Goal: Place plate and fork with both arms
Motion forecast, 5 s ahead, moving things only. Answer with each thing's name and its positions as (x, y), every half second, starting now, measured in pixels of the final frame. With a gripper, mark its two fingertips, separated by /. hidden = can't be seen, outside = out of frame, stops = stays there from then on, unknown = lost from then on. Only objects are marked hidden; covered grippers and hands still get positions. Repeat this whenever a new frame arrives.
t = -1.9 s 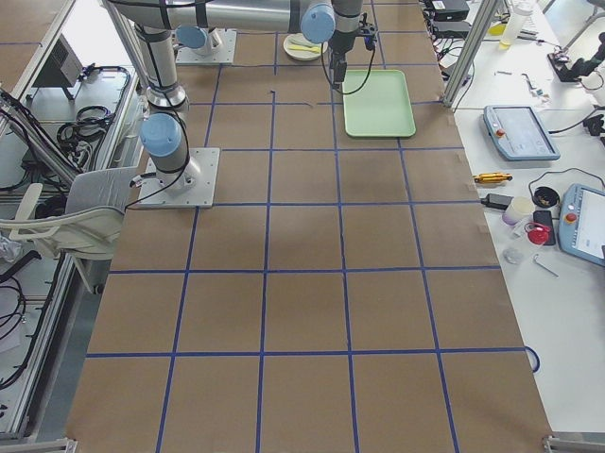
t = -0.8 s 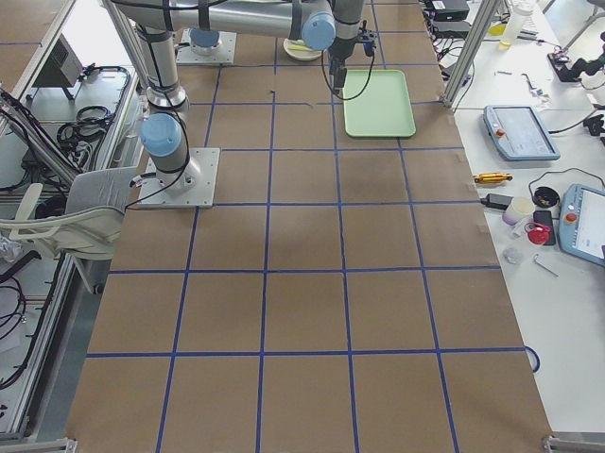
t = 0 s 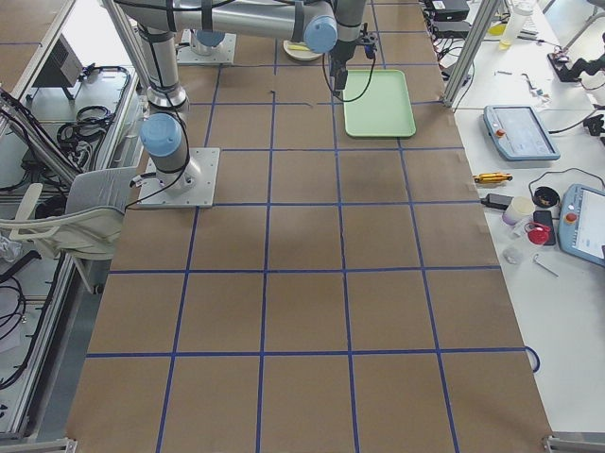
cream round plate: (304, 45) (304, 45) (304, 45) (305, 45) (306, 45) (308, 44) (314, 42) (321, 43) (332, 46) (355, 54) (379, 63)
yellow plastic fork: (305, 48) (305, 48) (305, 48) (306, 48) (307, 48) (308, 47) hidden hidden hidden hidden (382, 69)
pale green spoon: (305, 42) (305, 42) (305, 42) hidden hidden hidden hidden hidden hidden hidden (378, 64)
robot's left gripper: (311, 2)/(313, 12) (310, 10)/(311, 19) (307, 20)/(306, 26) (306, 24)/(304, 30) (305, 28)/(304, 31) (311, 27)/(311, 27) (316, 22)/(316, 23) (321, 21)/(321, 21) (328, 26)/(328, 26) (349, 28)/(349, 28) (365, 45)/(366, 46)

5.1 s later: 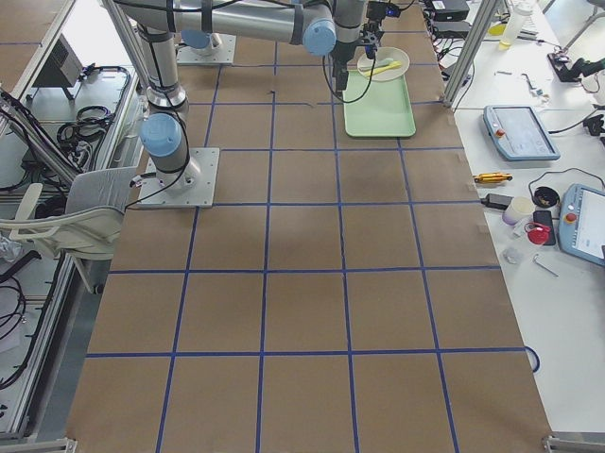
cream round plate: (383, 64) (388, 78) (385, 86) (382, 93) stops
yellow plastic fork: (382, 69) (387, 83) (384, 90) (380, 97) stops
pale green spoon: (378, 64) (382, 78) (380, 85) (376, 92) stops
robot's left gripper: (367, 49)/(368, 50) (373, 68)/(373, 68) (369, 78)/(369, 78) (365, 81)/(366, 81) (363, 80)/(366, 82) (362, 51)/(371, 60) (356, 23)/(362, 34) (348, 19)/(354, 30) (344, 22)/(349, 34) stops
robot's right gripper: (335, 78)/(337, 97) (335, 78)/(337, 96) (335, 78)/(337, 96) (335, 78)/(337, 96) (337, 77)/(339, 96) (356, 81)/(358, 100) (376, 82)/(381, 99) (379, 92)/(383, 103) (380, 97)/(383, 105) (378, 98)/(380, 105) (375, 100)/(377, 107)

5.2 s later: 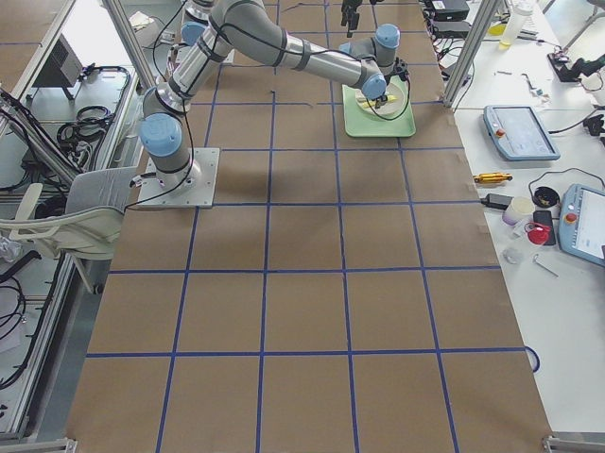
yellow plastic fork: (377, 101) (377, 101) (377, 101) (381, 102) (388, 105) (391, 109) (386, 115) (383, 120) (382, 122) stops
robot's left gripper: (344, 23)/(349, 34) (346, 25)/(351, 37) (347, 26)/(352, 37) (346, 27)/(351, 38) (346, 26)/(352, 37) (347, 26)/(353, 37) (344, 27)/(350, 38) (348, 21)/(354, 32) (356, 4)/(362, 15) outside/(347, 4) outside
robot's right gripper: (374, 100)/(376, 108) (373, 101)/(376, 109) (374, 104)/(375, 107) (375, 100)/(377, 104) (381, 92)/(382, 96) (382, 113)/(383, 117) (378, 120)/(378, 124) (376, 117)/(376, 123) (373, 110)/(376, 127) (350, 87)/(355, 104) (336, 67)/(341, 85)

